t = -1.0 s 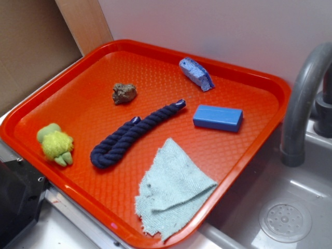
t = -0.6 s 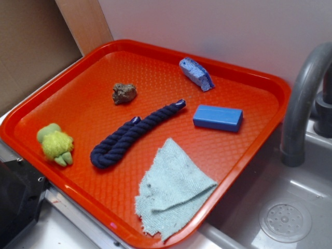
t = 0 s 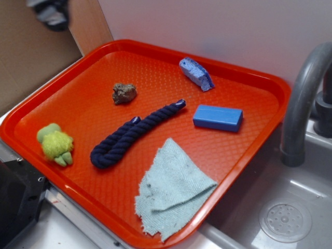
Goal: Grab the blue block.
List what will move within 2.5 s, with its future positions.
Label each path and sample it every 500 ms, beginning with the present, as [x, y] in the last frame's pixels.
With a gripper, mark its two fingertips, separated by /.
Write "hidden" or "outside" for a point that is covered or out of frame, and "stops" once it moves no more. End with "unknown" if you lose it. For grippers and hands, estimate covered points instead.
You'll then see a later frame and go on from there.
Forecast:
blue rectangular block: [218, 118] [218, 118] [218, 118] [219, 116] [226, 104] [222, 104]
robot's right gripper: outside/[71, 15] [176, 10]/[166, 46] [221, 67]/[210, 98] [232, 93]/[215, 120] [244, 101]/[229, 124] [230, 101]/[221, 122]

